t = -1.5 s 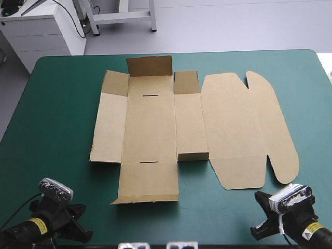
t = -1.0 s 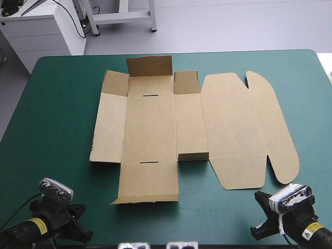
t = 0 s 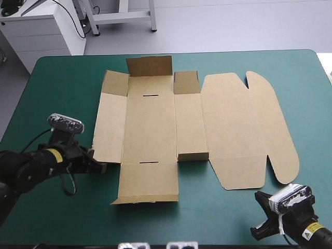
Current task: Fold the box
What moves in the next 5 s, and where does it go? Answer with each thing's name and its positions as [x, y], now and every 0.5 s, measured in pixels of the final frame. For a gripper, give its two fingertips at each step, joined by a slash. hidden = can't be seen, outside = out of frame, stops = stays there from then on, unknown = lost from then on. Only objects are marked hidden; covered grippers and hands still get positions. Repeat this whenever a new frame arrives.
brown cardboard box: [193, 129] [193, 129] [193, 129] [193, 129] [193, 129] [193, 129] [193, 129] [194, 129] [195, 128] [209, 114] [199, 136]
left gripper: [93, 150]/[94, 153] [85, 134]/[86, 137] [77, 118]/[77, 121] [67, 131]/[68, 128] [72, 135]/[86, 126] [92, 139]/[104, 131] [105, 142]/[118, 133] [116, 141]/[118, 138] [117, 139]/[119, 137] [131, 103]/[133, 101] [143, 100]/[144, 100]

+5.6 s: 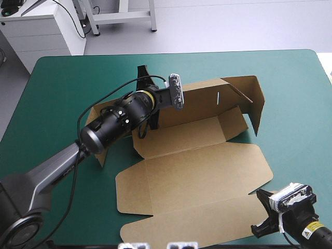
brown cardboard box: [186, 161] [180, 165] [174, 169] [170, 169] [170, 168] [169, 168] [169, 168] [168, 168] [163, 168] [156, 168] [150, 167]
left gripper: [157, 97]/[158, 100] [154, 100]/[155, 103] [151, 103]/[151, 106] [146, 103]/[146, 106] [146, 101]/[146, 104] [146, 102]/[147, 105] [146, 102]/[147, 105] [146, 101]/[147, 105] [145, 101]/[146, 104] [144, 101]/[144, 104] [142, 100]/[143, 103]
right gripper: [257, 192]/[259, 190] [257, 184]/[259, 181] [256, 175]/[259, 172] [248, 123]/[250, 120] [233, 84]/[234, 81] [228, 78]/[229, 76] [227, 83]/[229, 82] [225, 89]/[227, 88] [220, 102]/[222, 100] [215, 119]/[217, 116] [209, 134]/[211, 132]

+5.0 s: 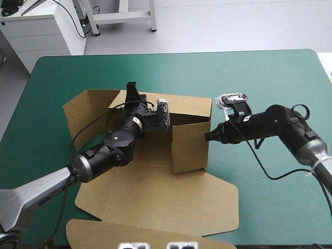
brown cardboard box: [150, 168] [141, 166] [146, 165] [150, 165] [153, 165] [153, 165] [155, 163] [156, 161] [156, 161] [154, 161] [152, 161]
left gripper: [143, 100]/[143, 103] [134, 98]/[135, 101] [137, 97]/[137, 100] [139, 96]/[140, 99] [140, 97]/[141, 100] [140, 98]/[140, 101] [140, 95]/[140, 98] [140, 93]/[141, 96] [139, 94]/[140, 97] stops
right gripper: [210, 134]/[212, 132] [197, 134]/[198, 131] [192, 138]/[193, 136] [186, 143]/[188, 140] [194, 131]/[196, 128] [232, 97]/[234, 94] [241, 92]/[243, 89] [230, 85]/[232, 83] [215, 99]/[217, 97] [200, 118]/[202, 115] [181, 125]/[182, 122]

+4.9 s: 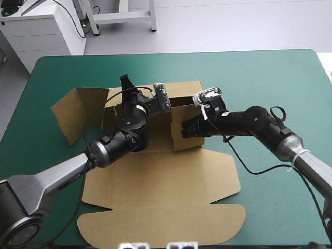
right gripper: [182, 125]/[183, 122] [176, 127]/[178, 124] [185, 116]/[187, 113] [220, 89]/[221, 86] [225, 89]/[226, 86] [213, 104]/[214, 101] [201, 119]/[202, 116] [190, 122]/[197, 115] [193, 115]/[207, 108] [197, 112]/[210, 105] [210, 104]/[221, 99]

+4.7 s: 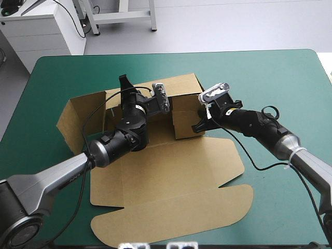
brown cardboard box: [157, 157] [157, 160] [156, 164] [158, 164] [161, 161] [163, 160] [163, 160] [162, 160] [167, 160] [171, 160] [173, 162]
left gripper: [135, 94]/[136, 97] [136, 94]/[137, 97] [138, 94]/[139, 97] [138, 94]/[139, 97] [138, 94]/[139, 97] [137, 93]/[139, 96] [137, 93]/[139, 96] [137, 93]/[139, 96] [140, 94]/[141, 97] [144, 96]/[147, 99] [153, 103]/[164, 103]
right gripper: [198, 112]/[211, 105] [217, 100]/[227, 95] [235, 87]/[243, 84] [235, 85]/[243, 82] [223, 89]/[230, 87] [213, 98]/[223, 93] [205, 108]/[219, 102] [198, 119]/[214, 110] [200, 114]/[210, 109] [204, 109]/[207, 107] [202, 110]/[205, 107]

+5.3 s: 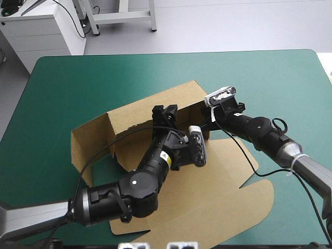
brown cardboard box: [174, 163] [174, 163] [175, 166] [178, 168] [189, 171] [198, 174] [194, 171] [192, 168] [190, 167] [190, 166] [194, 154]
left gripper: [158, 107]/[174, 106] [154, 106]/[168, 114] [100, 84]/[110, 92] [52, 84]/[59, 89] [56, 107]/[62, 111] [55, 107]/[61, 112] [55, 107]/[62, 112] [56, 105]/[63, 110] [57, 104]/[64, 109] [57, 104]/[63, 108] [52, 101]/[58, 106]
right gripper: [201, 110]/[204, 108] [201, 110]/[204, 108] [200, 113]/[203, 111] [202, 114]/[206, 112] [214, 113]/[217, 111] [223, 114]/[226, 112] [215, 117]/[218, 116] [213, 116]/[219, 114] [212, 118]/[220, 116] [210, 124]/[217, 121] [225, 111]/[230, 109]

